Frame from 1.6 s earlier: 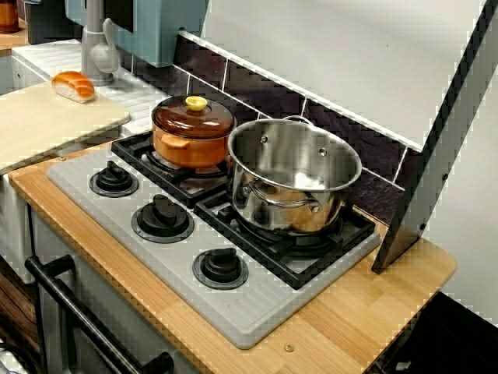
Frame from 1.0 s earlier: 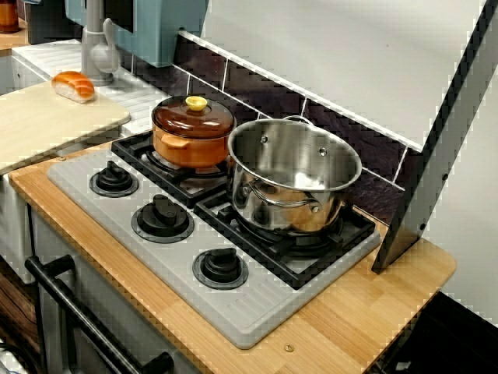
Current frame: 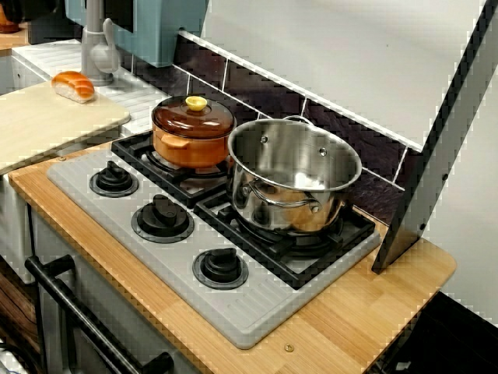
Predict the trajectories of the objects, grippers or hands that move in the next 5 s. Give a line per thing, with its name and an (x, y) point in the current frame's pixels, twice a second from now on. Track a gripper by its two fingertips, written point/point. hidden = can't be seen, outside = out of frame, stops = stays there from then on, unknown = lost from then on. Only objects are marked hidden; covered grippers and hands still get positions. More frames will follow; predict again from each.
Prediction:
black robot gripper: (0, 6)/(28, 21) (6, 10)/(44, 24) (11, 13)/(60, 27) (30, 14)/(80, 29) (58, 12)/(104, 31) (53, 12)/(96, 27) (37, 10)/(80, 24) (13, 9)/(60, 17) (4, 15)/(53, 20) (1, 21)/(41, 26) (0, 28)/(9, 26)

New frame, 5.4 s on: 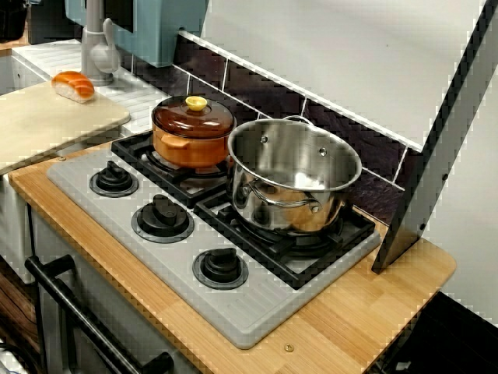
black robot gripper: (0, 37)/(10, 39) (11, 37)/(56, 45) (37, 43)/(81, 44) (43, 41)/(91, 42) (44, 37)/(93, 35) (47, 47)/(91, 41) (50, 58)/(89, 47) (52, 65)/(87, 52) (54, 70)/(86, 57) (52, 74)/(83, 59) (52, 83)/(82, 69)

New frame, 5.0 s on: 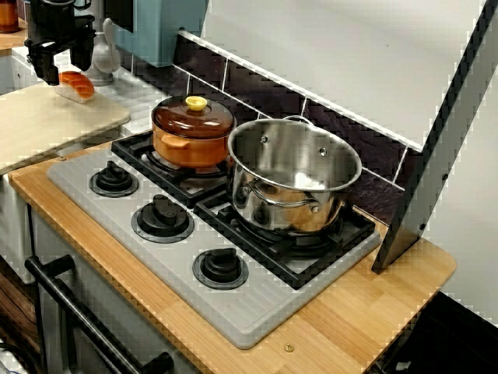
toy salmon sushi: (73, 87) (73, 87) (73, 87) (73, 87) (73, 87) (73, 88) (74, 88) (69, 83) (66, 55) (69, 53) (80, 49)
black robot gripper: (52, 83)/(82, 69) (55, 89)/(83, 73) (57, 89)/(84, 73) (59, 91)/(85, 75) (62, 100)/(89, 83) (65, 100)/(87, 86) (66, 100)/(87, 87) (58, 94)/(84, 84) (53, 67)/(82, 58) (54, 65)/(87, 58) (64, 60)/(99, 55)

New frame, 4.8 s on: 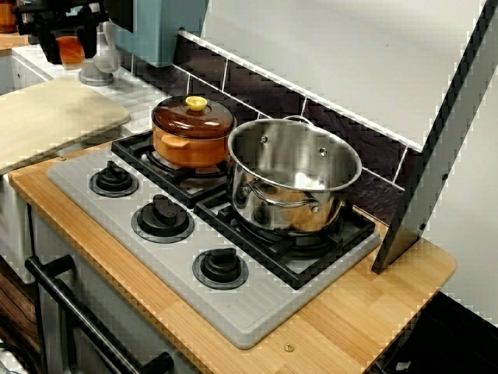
toy salmon sushi: (70, 51) (95, 46) (113, 42) (121, 22) (116, 6) (115, 3) (125, 14) (151, 14) (186, 17) (217, 17) (242, 13)
black robot gripper: (54, 62)/(89, 57) (78, 56)/(115, 52) (93, 51)/(132, 48) (100, 31)/(141, 28) (95, 9)/(138, 8) (94, 4)/(139, 5) (103, 17)/(150, 20) (126, 18)/(175, 20) (163, 22)/(211, 25) (194, 22)/(243, 27) (219, 18)/(268, 23)

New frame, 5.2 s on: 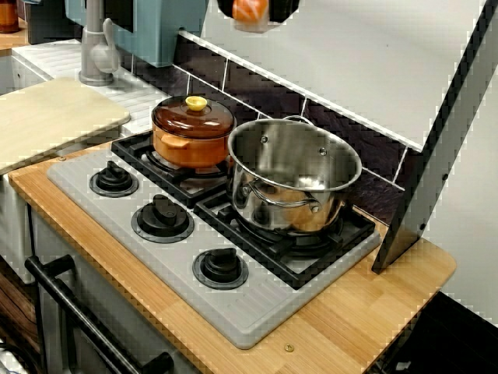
toy salmon sushi: (252, 12) (275, 15) (291, 39) (290, 65) (282, 88) (275, 126) (278, 164) (293, 193) stops
black robot gripper: (229, 16)/(279, 21) (252, 19)/(302, 26) (268, 43)/(318, 54) (267, 69)/(313, 82) (262, 80)/(307, 93) (258, 91)/(305, 104) (254, 97)/(304, 111) (249, 93)/(302, 108) (221, 72)/(273, 85) (178, 50)/(228, 62) (149, 38)/(197, 50)

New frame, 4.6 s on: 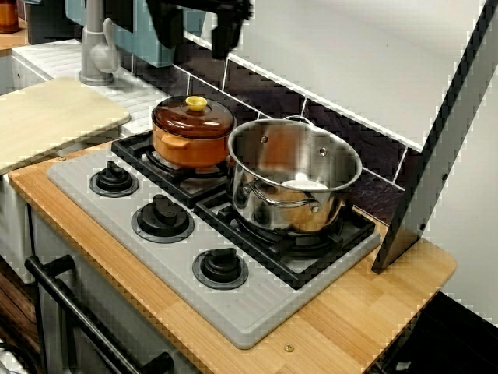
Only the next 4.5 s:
black robot gripper: (169, 46)/(219, 58) (144, 35)/(192, 49) (119, 25)/(164, 40) (108, 24)/(152, 43) (85, 33)/(127, 53) (64, 39)/(104, 61) (47, 48)/(85, 68) (41, 54)/(76, 72) (44, 60)/(79, 78) (47, 70)/(81, 89)

